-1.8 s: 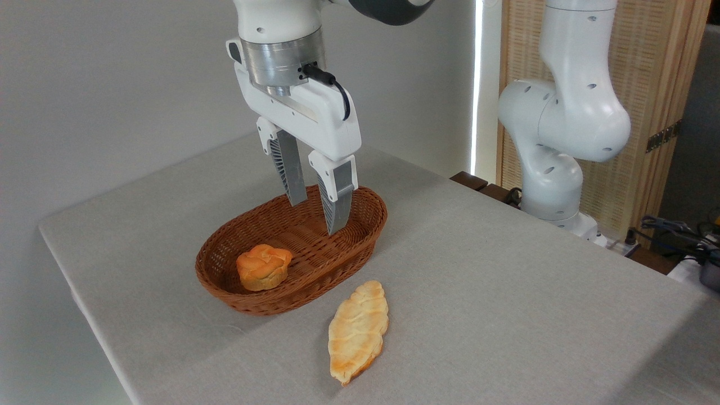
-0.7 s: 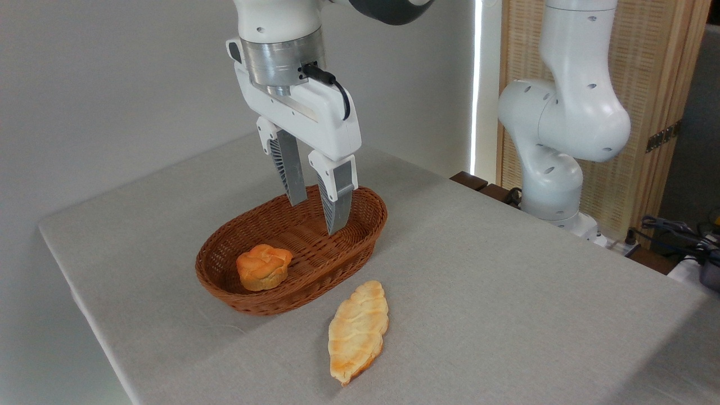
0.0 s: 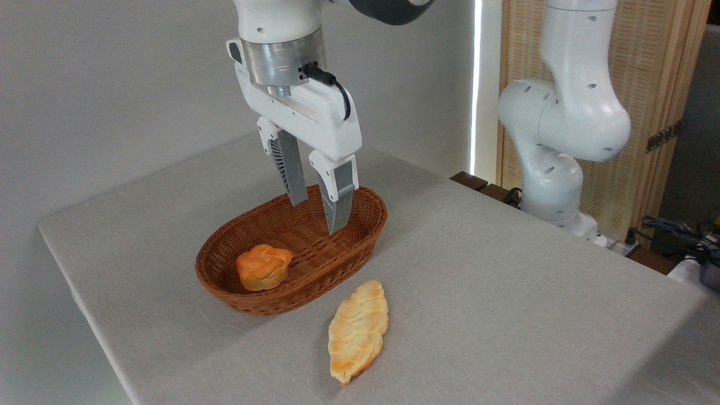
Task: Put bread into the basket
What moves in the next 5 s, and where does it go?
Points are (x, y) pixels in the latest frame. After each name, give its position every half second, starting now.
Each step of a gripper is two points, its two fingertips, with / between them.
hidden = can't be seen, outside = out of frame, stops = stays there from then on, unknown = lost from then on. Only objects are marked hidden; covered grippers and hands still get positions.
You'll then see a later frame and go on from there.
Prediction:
white two-finger gripper: (300, 204)/(338, 233) (301, 204)/(338, 232) (302, 204)/(339, 232) (303, 204)/(340, 232) (304, 204)/(341, 232) (305, 204)/(342, 232) (305, 203)/(342, 231) (304, 202)/(341, 231) (306, 202)/(343, 231) (322, 238)/(364, 267) (329, 291)/(378, 318)

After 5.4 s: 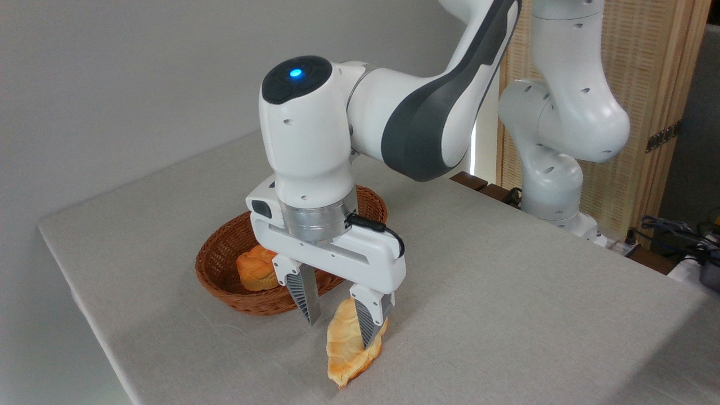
long golden croissant: (357, 334) (367, 330) (368, 328) (370, 328) (370, 328) (369, 328) (333, 289) (285, 230) (279, 223) (281, 230) (277, 234)
white two-finger gripper: (314, 324)/(368, 348) (345, 318)/(395, 348) (350, 316)/(397, 346) (351, 315)/(394, 347) (352, 315)/(391, 346) (354, 317)/(385, 340) (322, 277)/(349, 300) (278, 222)/(299, 243) (272, 219)/(293, 237) (272, 222)/(296, 244) (265, 213)/(292, 239)

